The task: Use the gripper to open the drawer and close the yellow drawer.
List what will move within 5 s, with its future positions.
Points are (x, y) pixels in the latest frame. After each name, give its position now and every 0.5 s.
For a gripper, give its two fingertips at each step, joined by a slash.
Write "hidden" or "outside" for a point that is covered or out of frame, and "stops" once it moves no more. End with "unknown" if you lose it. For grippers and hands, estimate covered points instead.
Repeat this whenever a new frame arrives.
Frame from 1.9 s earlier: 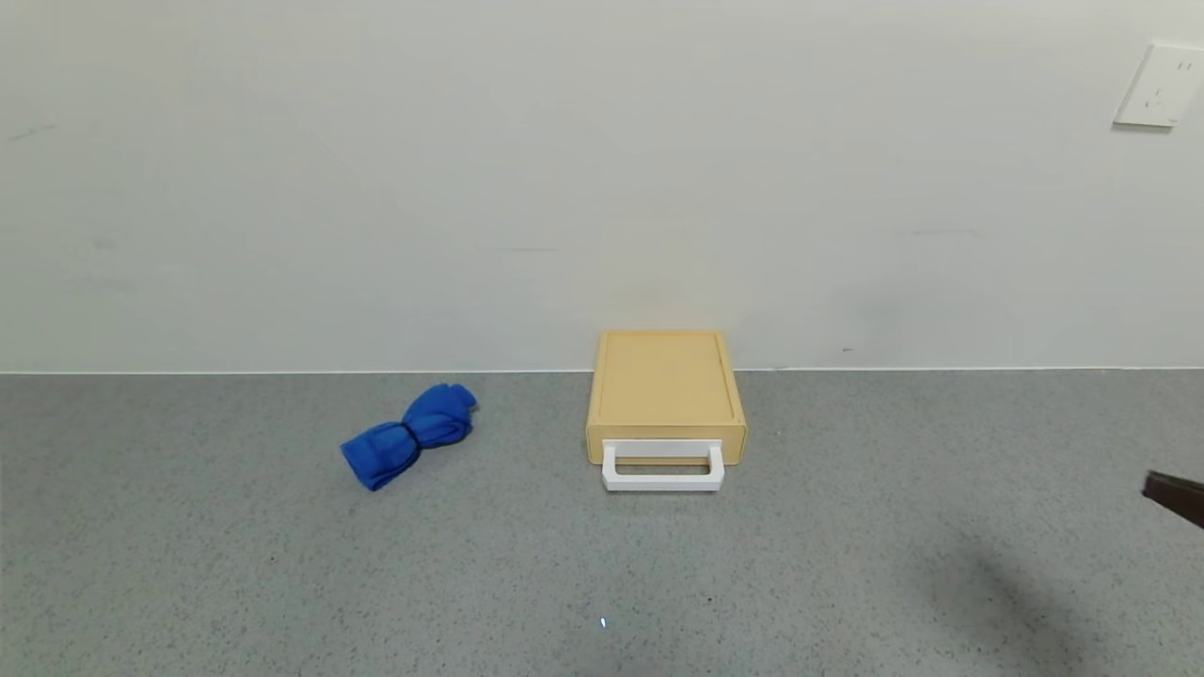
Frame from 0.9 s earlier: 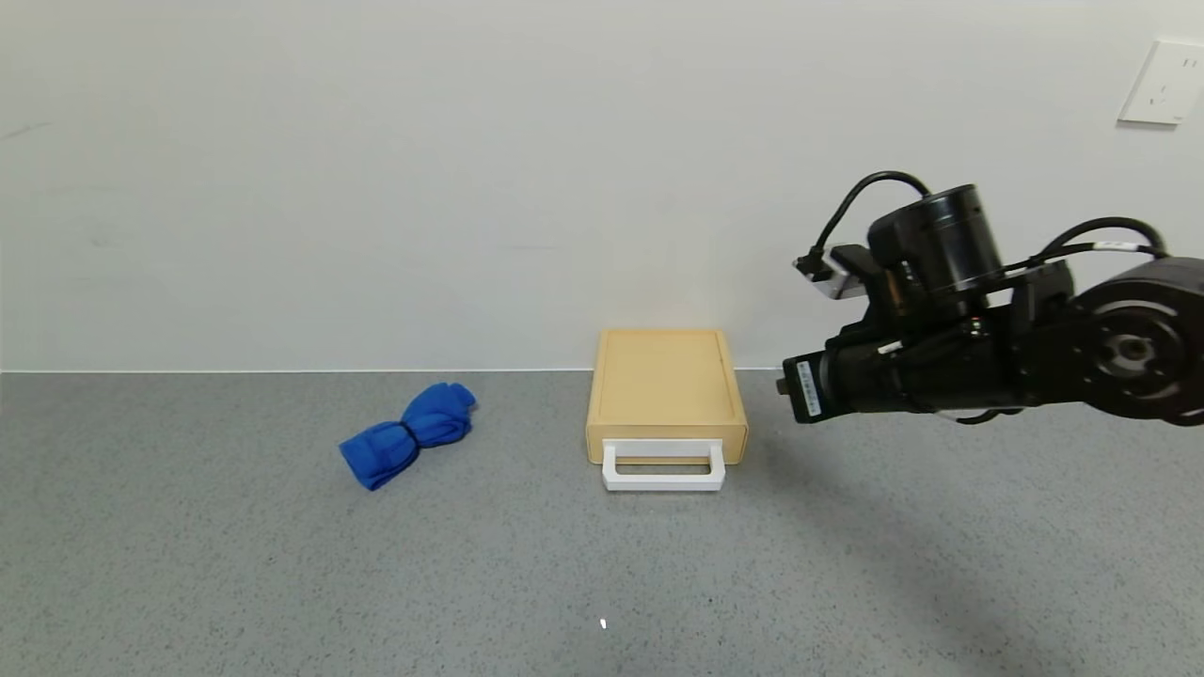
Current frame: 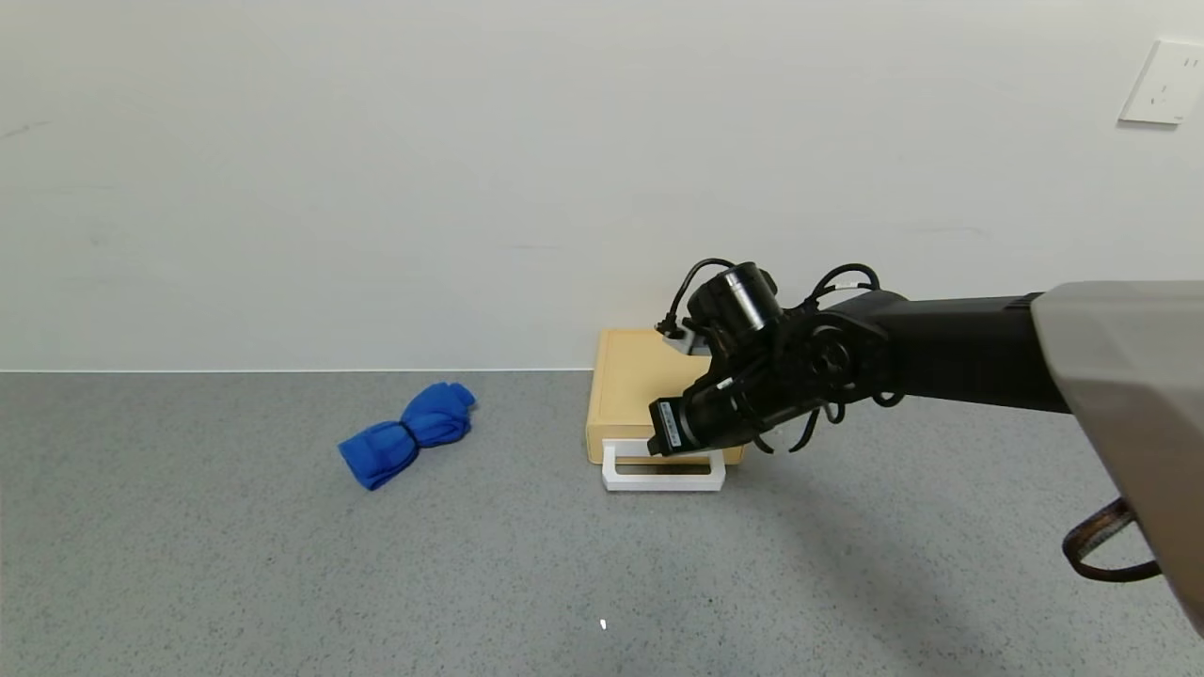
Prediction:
yellow drawer with white handle: (666, 414) (666, 414) (666, 414) (666, 414) (667, 421) (670, 439) (672, 452) (673, 457) (673, 459) (672, 460) (673, 472)
robot's right gripper: (652, 451)/(656, 450) (630, 466)/(634, 465) (629, 465)/(633, 464) (626, 465)/(629, 465) (628, 478)/(632, 478) (633, 508)/(638, 508) (641, 531)/(645, 531) (643, 536)/(647, 536) (644, 542)/(649, 542) (653, 535)/(658, 535) (646, 544)/(651, 544)

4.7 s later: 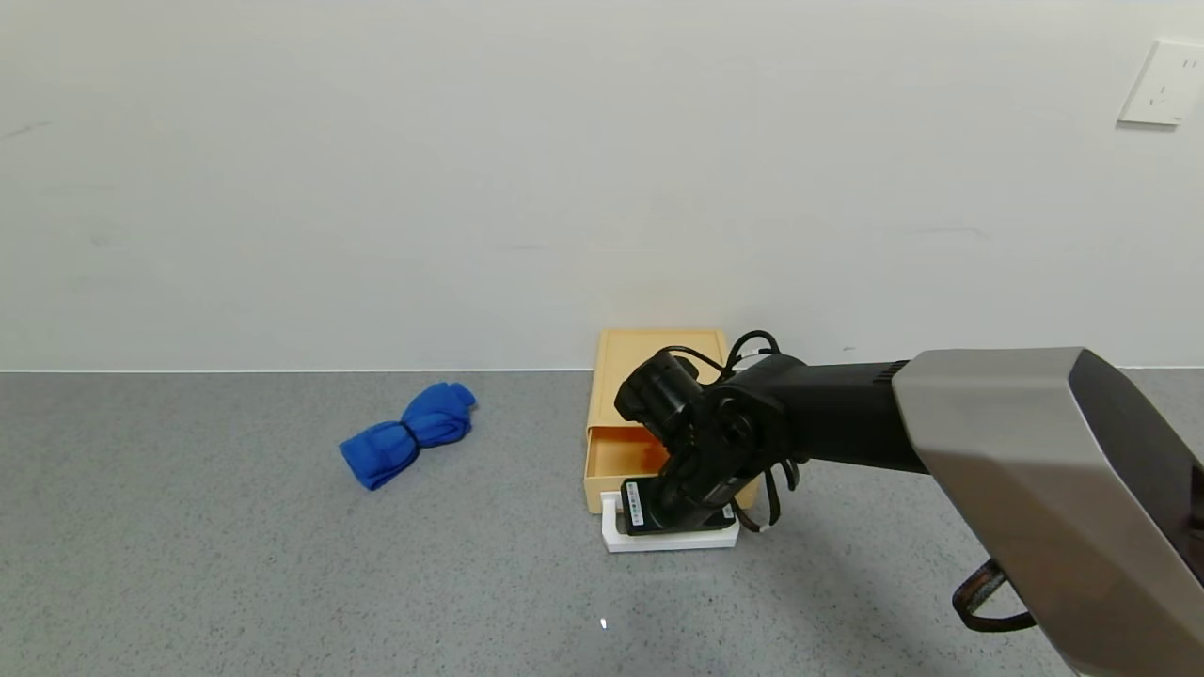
yellow drawer with white handle: (672, 461) (673, 478) (675, 495) (674, 513) stops
robot's right gripper: (653, 534)/(658, 534) (647, 553)/(652, 553) (651, 575)/(656, 575) (654, 599)/(660, 599) (649, 587)/(655, 587) (682, 494)/(688, 493) (784, 393)/(787, 393) (831, 395)/(835, 396) (840, 403)/(843, 403) (838, 418)/(841, 418) (747, 508)/(752, 508)

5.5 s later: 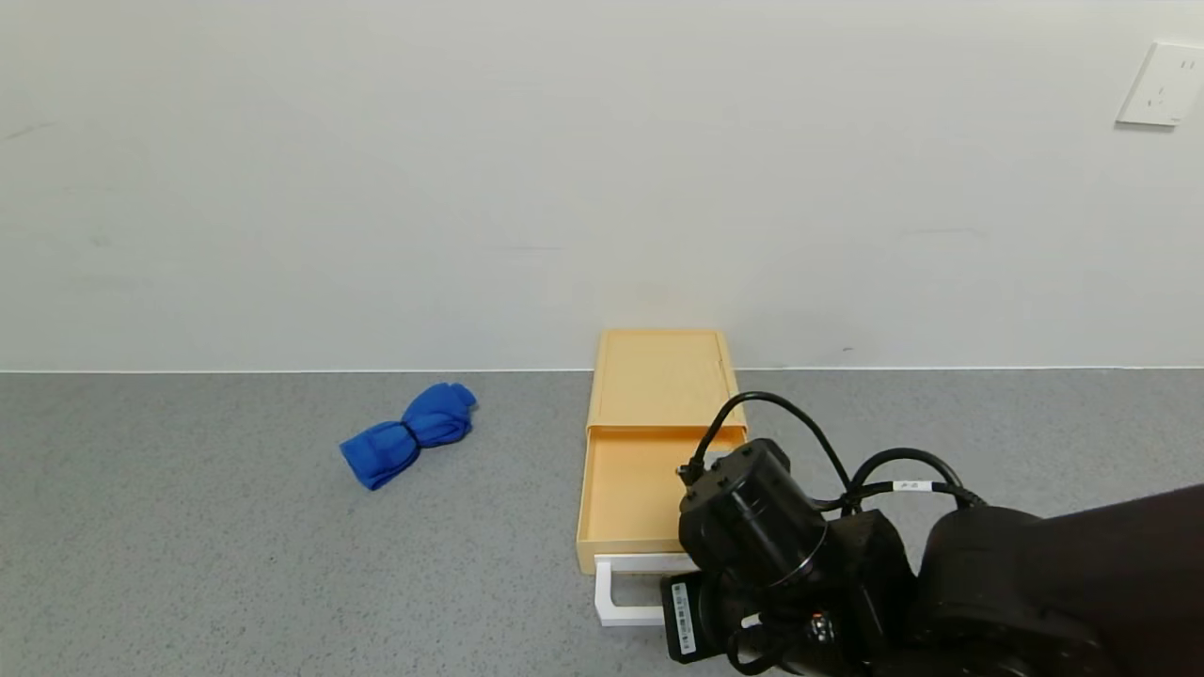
yellow drawer with white handle: (674, 517) (674, 517) (672, 505) (671, 493) (669, 476) (668, 456) (667, 435) (666, 421) stops
robot's right gripper: (687, 593)/(693, 592) (669, 585)/(675, 584) (664, 573)/(669, 573) (664, 545)/(669, 544) (669, 517)/(674, 517) (671, 491)/(675, 491) (673, 466)/(678, 466) (673, 450)/(678, 450) (675, 445)/(679, 445) (675, 442)/(679, 442) (691, 434)/(695, 434)

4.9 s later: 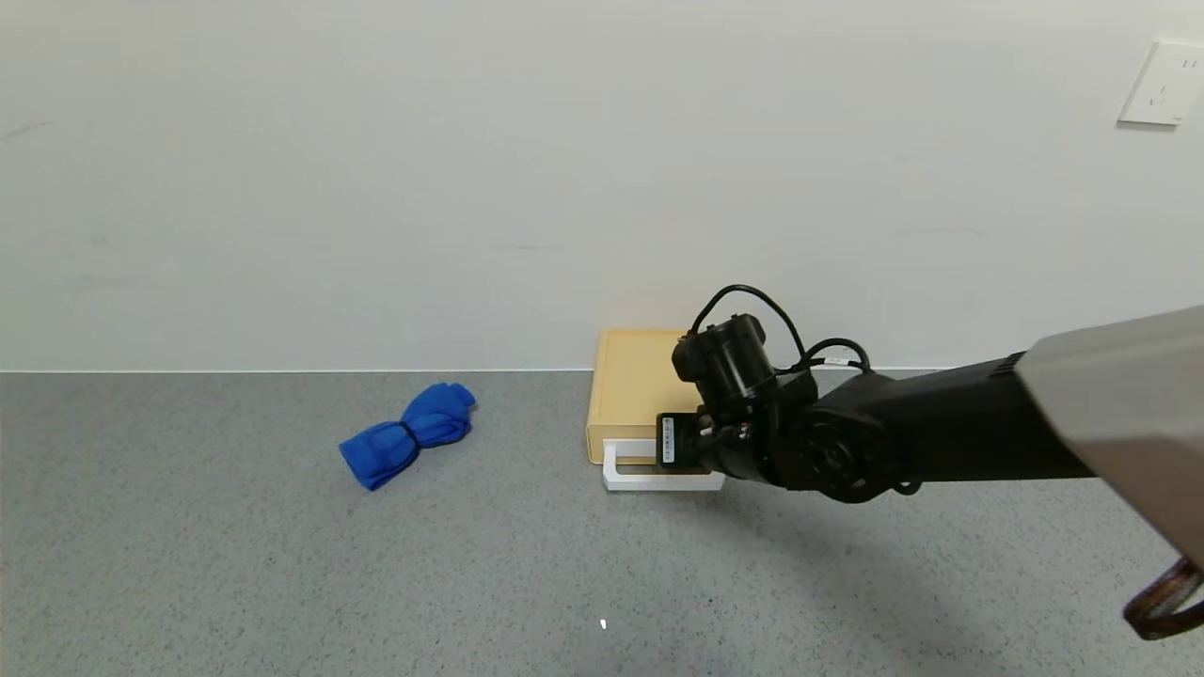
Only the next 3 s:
robot's right gripper: (681, 439)/(686, 439) (751, 418)/(755, 417) (852, 461)/(877, 447) (960, 471)/(1018, 448) (1165, 557)/outside outside outside

